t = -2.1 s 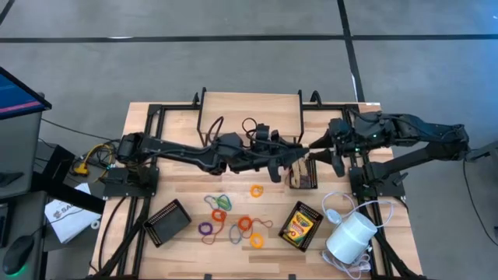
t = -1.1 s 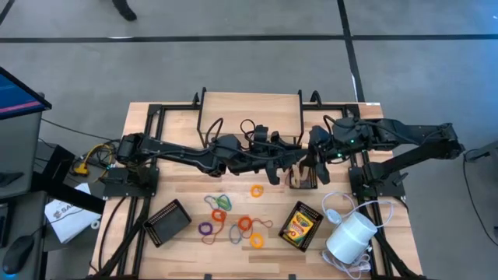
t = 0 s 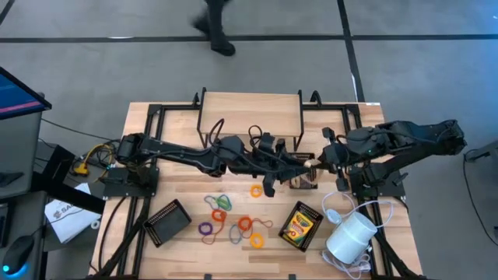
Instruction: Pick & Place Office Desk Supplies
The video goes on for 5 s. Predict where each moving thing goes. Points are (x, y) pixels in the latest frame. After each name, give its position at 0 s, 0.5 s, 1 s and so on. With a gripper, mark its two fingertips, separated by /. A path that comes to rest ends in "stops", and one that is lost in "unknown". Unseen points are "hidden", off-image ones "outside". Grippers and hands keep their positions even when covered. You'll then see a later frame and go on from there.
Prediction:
beige elastic band: (310, 166) (313, 162) hidden (309, 170) (297, 176) (297, 180) (300, 179) stops
robot's left gripper: (310, 167)/(310, 170) (310, 173)/(309, 182) (296, 182)/(299, 189) (278, 189)/(281, 194) (275, 192)/(277, 195) (271, 188)/(273, 191) (267, 168)/(272, 175) (259, 163)/(265, 170) (256, 160)/(261, 167) (262, 177)/(263, 178) (302, 151)/(302, 151)
robot's right gripper: (307, 167)/(307, 167) (314, 163)/(314, 163) (318, 162)/(318, 162) (308, 165)/(308, 165) (301, 168)/(301, 168) (311, 170)/(311, 165) (325, 164)/(327, 154) (340, 163)/(343, 155) (335, 163)/(339, 155) (334, 162)/(338, 154) (326, 153)/(328, 147)

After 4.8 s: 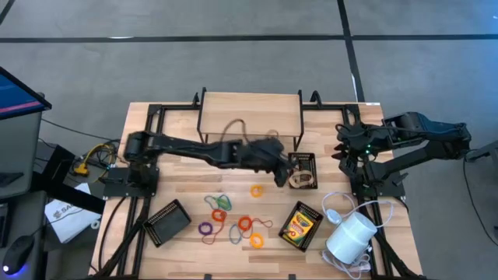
robot's left gripper: (293, 166)/(293, 166) (307, 151)/(307, 151) (308, 159)/(308, 159) (309, 165)/(309, 165) (307, 167)/(307, 167) (283, 153)/(284, 156) (280, 160)/(281, 163) (278, 171)/(280, 174) (267, 197)/(270, 205) (257, 192)/(262, 206) (256, 193)/(260, 202)
robot's right gripper: (332, 156)/(334, 149) (312, 159)/(311, 153) (308, 166)/(306, 160) (304, 168)/(302, 162) (303, 163)/(303, 163) (310, 165)/(310, 164) (306, 175)/(306, 174) (305, 179)/(307, 172) (310, 178)/(313, 169) (311, 182)/(314, 173) (312, 184)/(314, 175)

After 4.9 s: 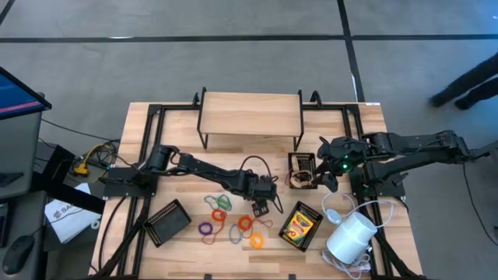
yellow hair tie: hidden hidden hidden (303, 180) (304, 181) (303, 181) (303, 184) (305, 185) (304, 187) (287, 196) (259, 210)
robot's left gripper: (257, 190)/(262, 202) (266, 196)/(266, 196) (287, 183)/(287, 183) (301, 185)/(301, 185) (302, 185)/(302, 185) (302, 183)/(302, 183) (305, 191)/(305, 191) (305, 190)/(305, 190) (305, 189)/(305, 191) (280, 167)/(280, 173) (227, 179)/(228, 181)
robot's right gripper: (311, 183)/(313, 174) (311, 184)/(313, 175) (305, 184)/(304, 176) (309, 186)/(302, 179) (311, 189)/(303, 182) (310, 189)/(302, 182) (303, 191)/(297, 185) (303, 188)/(301, 186) (304, 191)/(303, 190) (294, 196)/(293, 196) (260, 211)/(259, 211)

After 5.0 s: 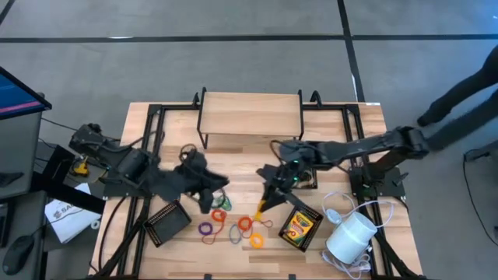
yellow hair tie: (259, 210) (258, 211) (258, 214) (263, 222) (264, 220) (263, 213) (261, 210) (261, 201) (257, 193) (236, 188) (230, 183)
black plastic basket: (167, 222) (167, 222) (167, 222) (167, 222) (172, 220) (192, 207) (208, 194) (220, 191) (229, 190) stops
green rubber band: (223, 202) (223, 202) (223, 202) (223, 202) (223, 202) (225, 202) (232, 199) (239, 199) (244, 199) stops
robot's left gripper: (227, 179)/(228, 181) (170, 210)/(170, 210) (171, 222)/(171, 222) (176, 224)/(176, 224) (186, 215)/(186, 215) (210, 198)/(210, 198) (226, 189)/(226, 189) (241, 184)/(241, 184) (220, 163)/(220, 163) (215, 158)/(215, 158) (218, 165)/(218, 165)
robot's right gripper: (260, 211)/(259, 211) (256, 215)/(255, 214) (259, 215)/(258, 214) (263, 224)/(263, 224) (265, 224)/(264, 223) (264, 215)/(263, 215) (262, 212)/(261, 211) (262, 207)/(261, 206) (257, 192)/(257, 191) (234, 189)/(234, 188) (231, 184)/(230, 180)

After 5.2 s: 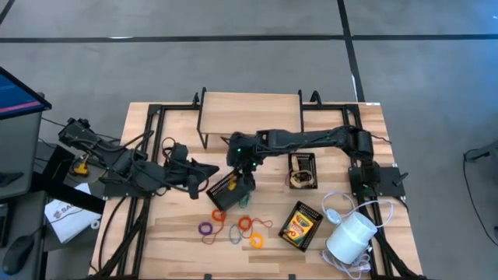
yellow hair tie: (232, 183) (256, 203) stops
purple hair tie: (205, 229) (205, 229) (205, 229) (205, 229) hidden hidden hidden hidden hidden hidden (223, 195)
robot's left gripper: (219, 167)/(219, 167) (218, 175)/(218, 175) (216, 215)/(216, 215) (195, 223)/(196, 223) (201, 221)/(209, 231) (196, 224)/(200, 228) (221, 205)/(221, 205) (223, 184)/(224, 185) (226, 195)/(233, 198) (205, 210)/(212, 212) (212, 216)/(218, 218)
robot's right gripper: (234, 183)/(234, 174) (238, 182)/(237, 169) (269, 190)/(266, 177) (286, 182)/(285, 168) (292, 185)/(292, 171) (293, 184)/(293, 170) (292, 182)/(291, 169) (294, 181)/(294, 167) stops

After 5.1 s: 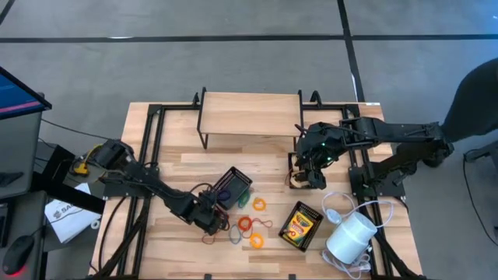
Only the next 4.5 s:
yellow hair tie: (259, 205) (259, 205) (259, 205) (259, 205) (259, 205) (259, 204) (260, 199) (262, 203) hidden (261, 192)
robot's left gripper: (212, 217)/(219, 219) (227, 208)/(227, 209) (225, 184)/(225, 184) (227, 188)/(234, 191) (230, 172)/(233, 174) (228, 171)/(231, 173) (229, 172)/(232, 173) (230, 175)/(233, 177) stops
robot's right gripper: (296, 180)/(295, 166) (296, 180)/(295, 167) (296, 180)/(296, 167) (291, 183)/(290, 169) (268, 201)/(266, 189) (259, 212)/(259, 200) (256, 191)/(256, 191) (259, 185)/(259, 183) (258, 205)/(258, 194) (258, 194)/(258, 194)

